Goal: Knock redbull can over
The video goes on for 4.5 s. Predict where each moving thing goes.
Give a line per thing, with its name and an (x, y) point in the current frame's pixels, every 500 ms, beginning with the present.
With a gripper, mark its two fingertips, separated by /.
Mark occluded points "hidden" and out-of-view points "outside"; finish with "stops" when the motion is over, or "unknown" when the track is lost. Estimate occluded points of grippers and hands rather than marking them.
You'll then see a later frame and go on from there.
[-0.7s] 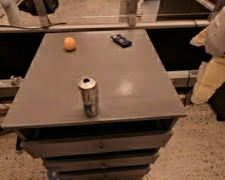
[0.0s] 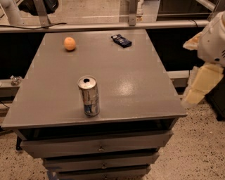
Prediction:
silver and blue Red Bull can: (89, 96) (89, 96) (89, 96) (89, 96) (89, 96) (88, 95) (89, 88) (92, 82) (94, 83) (95, 84)
robot gripper: (185, 104)/(184, 46) (152, 110)/(163, 56) (124, 109)/(143, 61) (100, 106)/(127, 64) (82, 109)/(114, 68) (73, 105)/(105, 66) (69, 86)/(101, 52) (70, 66)/(102, 35) (82, 69)/(111, 38) (91, 76)/(118, 43)

